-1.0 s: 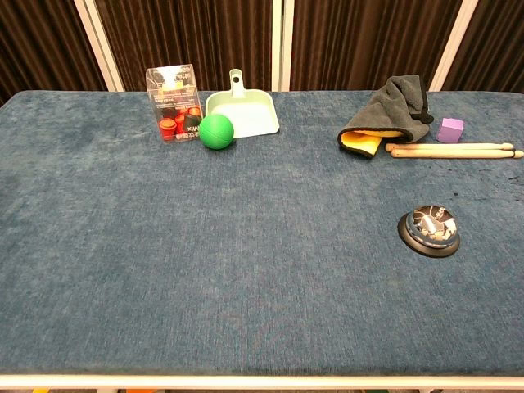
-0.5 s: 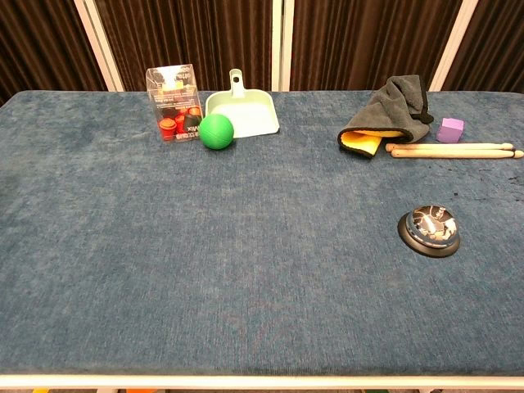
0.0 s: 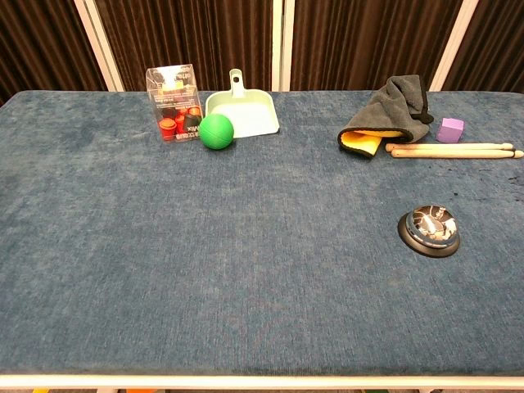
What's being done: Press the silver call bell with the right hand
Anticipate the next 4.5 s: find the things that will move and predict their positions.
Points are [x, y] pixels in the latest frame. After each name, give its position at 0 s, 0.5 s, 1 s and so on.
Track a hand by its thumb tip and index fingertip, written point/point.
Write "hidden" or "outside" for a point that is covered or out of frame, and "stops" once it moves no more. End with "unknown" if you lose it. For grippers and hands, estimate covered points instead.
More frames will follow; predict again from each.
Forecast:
right hand: outside outside [514, 223]/[453, 193] [499, 230]/[440, 200] [494, 238]/[434, 206] [497, 234]/[438, 205] [498, 230]/[439, 201] [500, 237]/[442, 206] [510, 208]/[459, 170] [522, 156]/[485, 113]

